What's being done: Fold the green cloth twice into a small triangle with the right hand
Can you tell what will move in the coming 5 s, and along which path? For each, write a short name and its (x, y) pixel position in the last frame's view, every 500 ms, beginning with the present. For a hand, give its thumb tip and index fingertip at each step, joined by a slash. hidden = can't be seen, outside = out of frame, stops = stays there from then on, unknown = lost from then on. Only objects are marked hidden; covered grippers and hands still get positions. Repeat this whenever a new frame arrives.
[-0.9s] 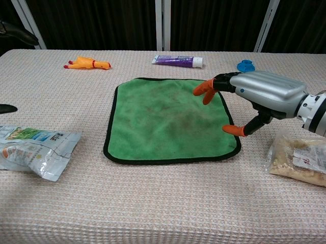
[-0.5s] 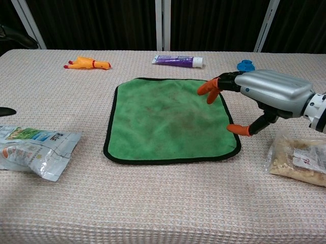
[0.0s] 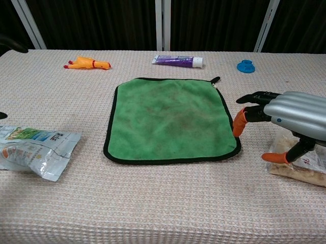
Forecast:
green and gray cloth: (170, 120) (170, 120) (172, 118) (201, 135) (190, 134) (180, 130) (174, 125) (173, 122) stops
left robot hand: (7, 116)/(27, 51) (1, 117)/(21, 52) (0, 117)/(16, 51) (0, 117)/(21, 52) (0, 118)/(15, 53) (0, 119)/(7, 54) (0, 120)/(4, 55) outside outside outside outside
right robot hand: (263, 157)/(236, 135) (238, 156)/(223, 145) (237, 147)/(231, 143) (284, 159)/(277, 157) (224, 123)/(218, 120) (183, 102)/(177, 98) (160, 95)/(154, 92) (149, 95)/(143, 91) (154, 90)/(131, 66) (209, 90)/(181, 63) (250, 95)/(233, 81)

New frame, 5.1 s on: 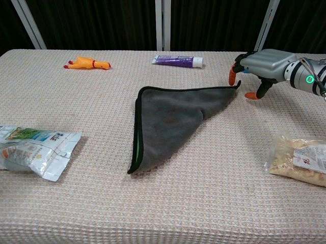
green and gray cloth: (173, 120) (173, 119) (174, 117) (171, 118) (165, 124) (161, 128) (159, 130) stops
right robot hand: (246, 95)/(231, 84) (230, 89)/(226, 85) (231, 81)/(228, 77) (208, 67)/(204, 64) (169, 96)/(162, 96) (151, 122)/(146, 124) (141, 139)/(135, 142) (133, 152)/(126, 155) (181, 122)/(120, 83) (230, 73)/(192, 13) outside

